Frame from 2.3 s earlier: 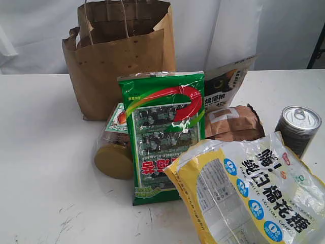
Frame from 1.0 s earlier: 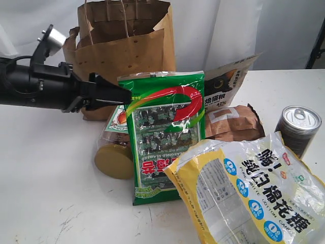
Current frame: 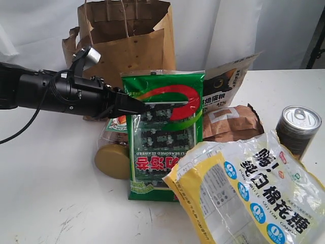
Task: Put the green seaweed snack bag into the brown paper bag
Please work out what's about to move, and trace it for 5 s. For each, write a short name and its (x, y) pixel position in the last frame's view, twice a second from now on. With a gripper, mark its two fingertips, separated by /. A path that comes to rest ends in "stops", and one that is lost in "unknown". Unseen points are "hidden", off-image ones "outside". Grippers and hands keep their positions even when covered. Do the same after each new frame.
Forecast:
green seaweed snack bag: (164, 136) (165, 121) (166, 107) (142, 54) (57, 13) hidden hidden hidden hidden (123, 0) (124, 1)
yellow and white marshmallow bag: (256, 198) (260, 208) (264, 219) stops
robot's left gripper: (94, 169)/(105, 168) (106, 172)/(106, 172) (89, 149)/(90, 149) (16, 93)/(17, 93) outside outside outside outside outside outside outside

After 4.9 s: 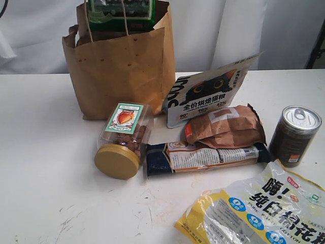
green seaweed snack bag: (121, 0) (104, 51) (99, 64) stops
brown paper bag: (122, 61) (114, 60) stops

